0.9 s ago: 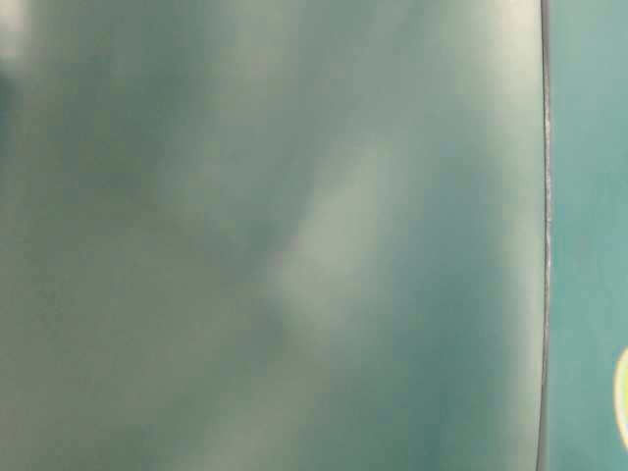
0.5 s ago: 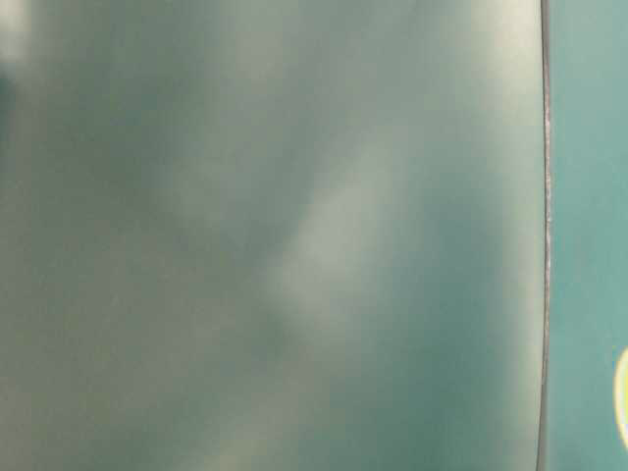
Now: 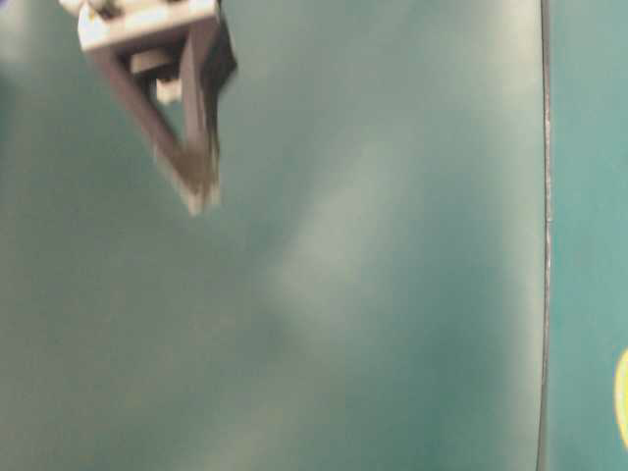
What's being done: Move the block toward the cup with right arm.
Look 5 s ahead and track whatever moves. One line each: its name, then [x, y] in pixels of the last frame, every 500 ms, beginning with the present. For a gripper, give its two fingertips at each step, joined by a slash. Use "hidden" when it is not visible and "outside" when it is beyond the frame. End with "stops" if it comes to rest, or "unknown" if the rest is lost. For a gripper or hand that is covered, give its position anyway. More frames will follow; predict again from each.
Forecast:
robot gripper: [194, 213]/[213, 203] [233, 469]/[258, 446] outside outside outside outside outside outside outside outside outside

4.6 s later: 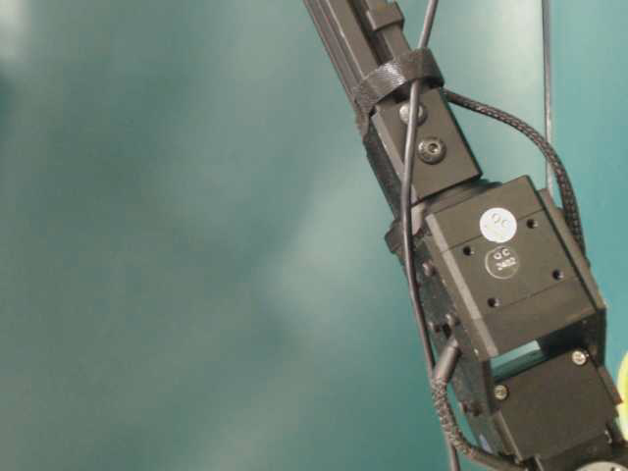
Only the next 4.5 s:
orange block: hidden hidden hidden hidden [530, 420] [531, 413] [522, 404] stops
robot gripper: outside outside outside outside [528, 443]/[542, 428] [528, 437]/[542, 422] [520, 426]/[534, 412] stops

